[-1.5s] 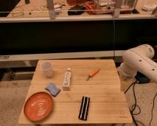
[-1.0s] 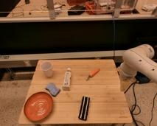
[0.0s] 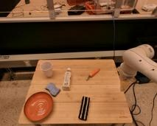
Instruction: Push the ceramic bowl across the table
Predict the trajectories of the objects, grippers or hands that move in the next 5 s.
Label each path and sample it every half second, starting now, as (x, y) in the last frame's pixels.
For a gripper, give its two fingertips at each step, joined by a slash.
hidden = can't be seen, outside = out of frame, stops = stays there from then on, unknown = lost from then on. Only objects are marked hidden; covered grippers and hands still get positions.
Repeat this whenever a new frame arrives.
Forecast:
robot's right gripper: (121, 91)/(116, 73) (112, 89)/(106, 71) (102, 88)/(95, 70) (94, 88)/(86, 71) (87, 89)/(78, 73) (81, 91)/(71, 75) (77, 91)/(67, 77) (70, 87)/(66, 83) (63, 88)/(63, 87) (61, 88)/(60, 87) (59, 89)/(58, 88)

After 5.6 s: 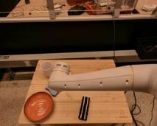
robot's right gripper: (57, 90)/(56, 88) (55, 90)/(54, 89) (53, 92)/(52, 90) (51, 93)/(50, 92) (49, 94)/(48, 93) (45, 98)/(44, 97) (43, 101)/(42, 100) (42, 103)/(41, 101) (43, 103)/(42, 102) (44, 101)/(43, 100) (46, 100)/(45, 99)

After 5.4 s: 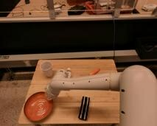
orange ceramic bowl: (39, 106) (40, 106) (41, 105) (42, 104) (43, 103) (44, 101) (45, 101) stops
robot's right gripper: (47, 100)/(46, 99) (47, 99)/(46, 98) (48, 99)/(47, 98) (48, 98)/(48, 97) (48, 97)/(48, 96) (49, 95)/(48, 94) (49, 95)/(49, 94) (49, 96)/(49, 95) (49, 97)/(49, 96) stops

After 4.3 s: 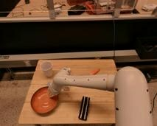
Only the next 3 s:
orange ceramic bowl: (45, 100) (45, 100) (45, 100) (45, 99) (46, 98) (46, 97) (47, 96)
robot's right gripper: (49, 97)/(48, 96) (48, 97)/(47, 96) (48, 96)/(47, 95) (48, 96)/(47, 95) (48, 95)/(47, 94) (49, 93)/(48, 92) (51, 93)/(50, 92)

